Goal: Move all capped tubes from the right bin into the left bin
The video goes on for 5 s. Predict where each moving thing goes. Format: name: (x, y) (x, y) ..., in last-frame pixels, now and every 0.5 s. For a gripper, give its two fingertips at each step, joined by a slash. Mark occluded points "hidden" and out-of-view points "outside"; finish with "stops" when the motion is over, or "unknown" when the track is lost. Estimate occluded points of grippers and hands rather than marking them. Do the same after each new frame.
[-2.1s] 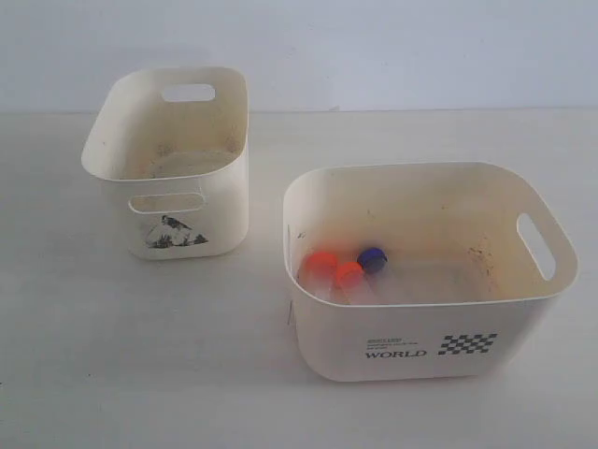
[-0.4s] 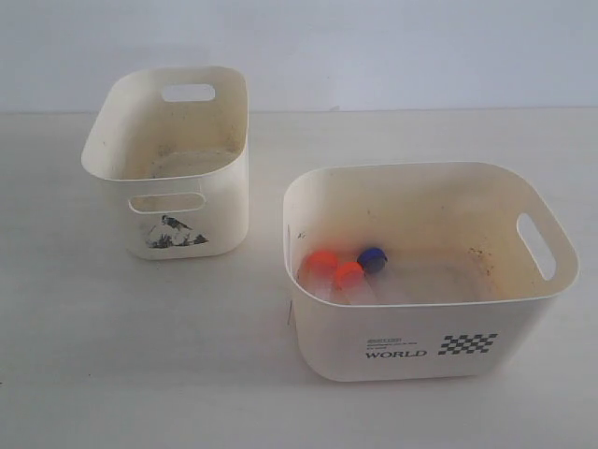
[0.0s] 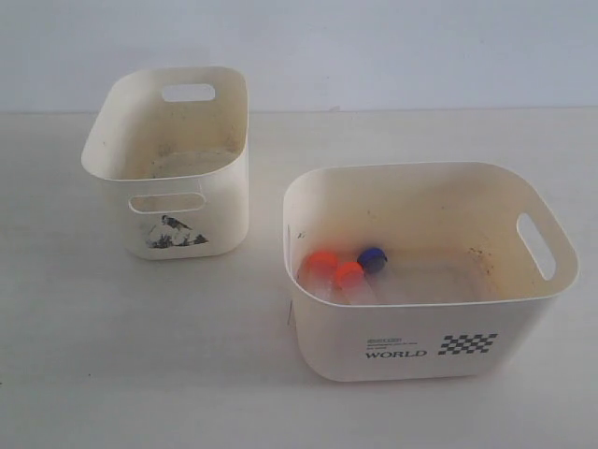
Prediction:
robot's right gripper: outside outside outside outside outside (530, 39)/(530, 39) (524, 26)/(524, 25) (524, 25)/(524, 25) (482, 78)/(482, 78) (459, 101)/(460, 101) (450, 103)/(450, 103)

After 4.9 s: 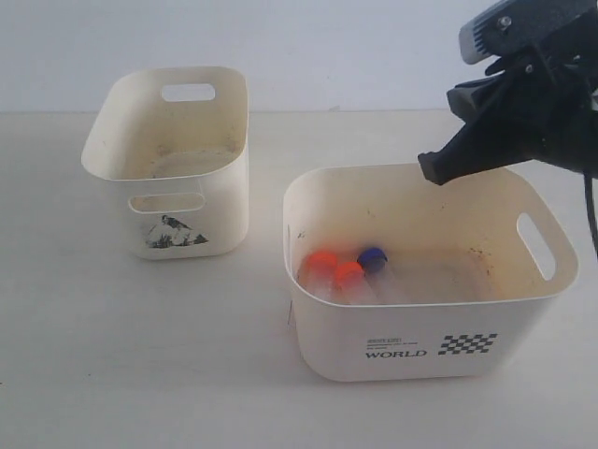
blue-capped clear tube: (384, 283) (384, 283) (384, 283) (384, 283) (384, 283) hidden hidden hidden hidden (402, 258) (408, 228)
orange-capped clear tube: (361, 296) (361, 296) (361, 296) (361, 296) (361, 296) hidden hidden (370, 300) (374, 295) (380, 275) (382, 246)
robot's right gripper: (458, 91)/(458, 91) (382, 144)/(383, 143) (423, 184)/(423, 184) (404, 216)/(404, 216) (410, 279)/(410, 279) (386, 321)/(398, 311) (373, 330)/(412, 296) (375, 349)/(415, 317) (383, 350)/(418, 318) (380, 313)/(417, 281) (382, 288)/(419, 253)

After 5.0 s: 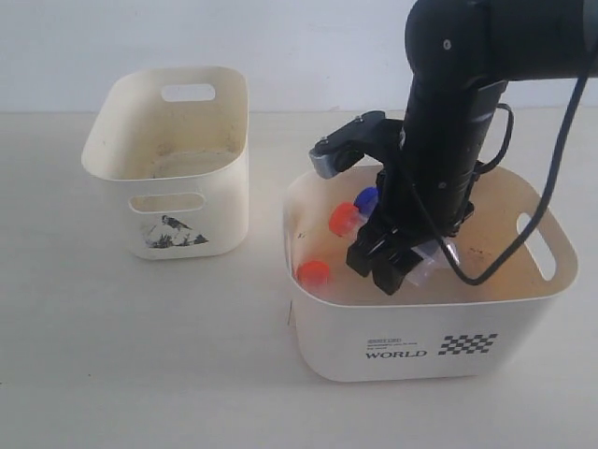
blue-capped clear tube: (408, 228) (402, 224) (399, 234) (396, 234) (395, 232) (398, 249) (400, 265) (402, 276) (403, 265) (403, 253) (406, 233)
orange-capped clear tube: (382, 246) (377, 242) (377, 254) (374, 254) (372, 252) (376, 269) (380, 286) (383, 300) (380, 305) (377, 310) (376, 313)
robot's right gripper: (382, 288)/(419, 253) (377, 281)/(410, 244) (378, 293)/(408, 255) (375, 291)/(403, 252) (373, 289)/(402, 251) (371, 294)/(407, 250) (383, 283)/(410, 249) (398, 291)/(417, 265) (390, 302)/(408, 277) (398, 309)/(412, 287) (402, 250)/(418, 227)

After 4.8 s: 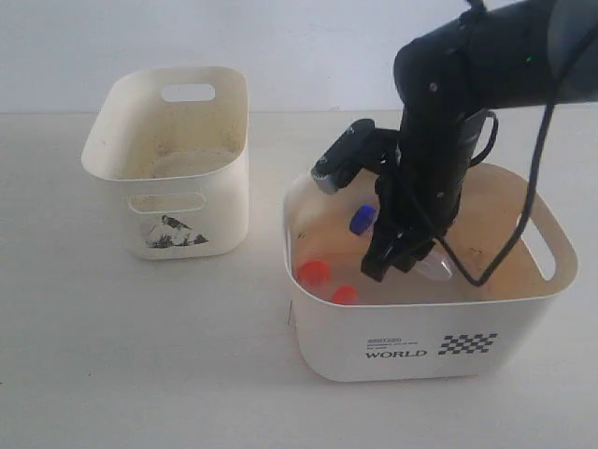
blue-capped clear tube: (404, 246) (409, 214) (387, 151) (302, 77) (186, 72) (138, 143) hidden hidden hidden hidden hidden
robot's right gripper: (397, 269)/(412, 246) (410, 237)/(427, 214) (393, 194)/(412, 170) (295, 89)/(315, 66) (167, 121)/(185, 93) (106, 115)/(139, 76) (112, 137)/(114, 135) (161, 180)/(161, 180) (374, 206)/(374, 206) (406, 215)/(406, 215) (404, 252)/(404, 252)

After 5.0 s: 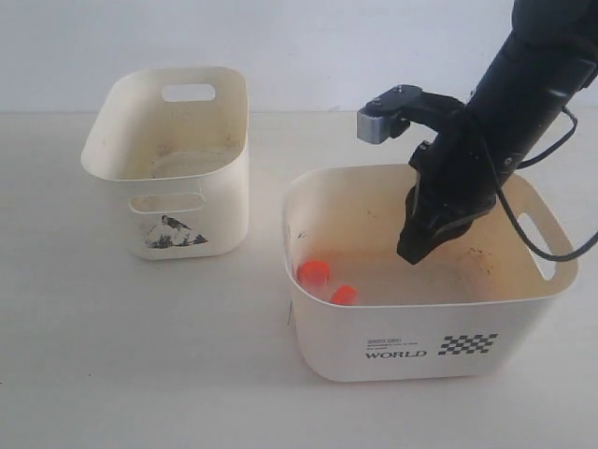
orange-capped clear tube: (376, 313) (376, 313) (376, 313) (376, 313) hidden hidden hidden (395, 282) (379, 230) (353, 145) (277, 90)
robot's right gripper: (404, 252)/(404, 252) (383, 278)/(383, 277) (387, 279)/(387, 279) (370, 306)/(378, 299) (349, 318)/(381, 293) (333, 333)/(368, 313) (343, 335)/(366, 320) (357, 294)/(378, 276) (360, 258)/(380, 239) (332, 159)/(353, 141) (235, 89)/(259, 75)

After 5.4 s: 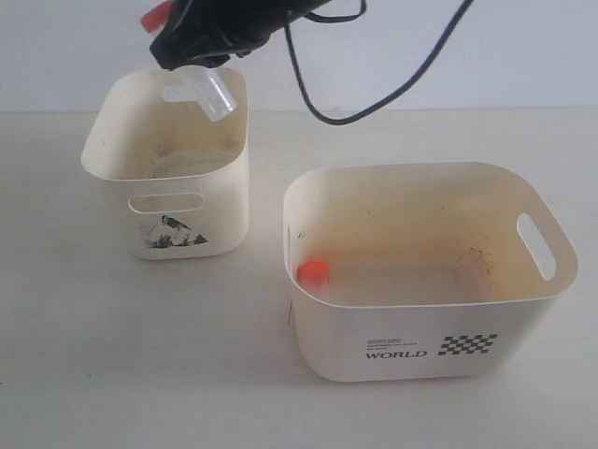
orange-capped clear tube: (191, 63) (146, 80) (151, 166) (163, 181) (168, 187) stops
robot's right gripper: (152, 51)/(177, 36) (108, 77)/(130, 56) (100, 92)/(144, 58) (143, 90)/(143, 90) (239, 161)/(239, 161) (411, 208)/(411, 208) (438, 219)/(438, 219) (431, 258)/(431, 258) (427, 281)/(427, 281) (427, 278)/(428, 277) (445, 269)/(445, 269)

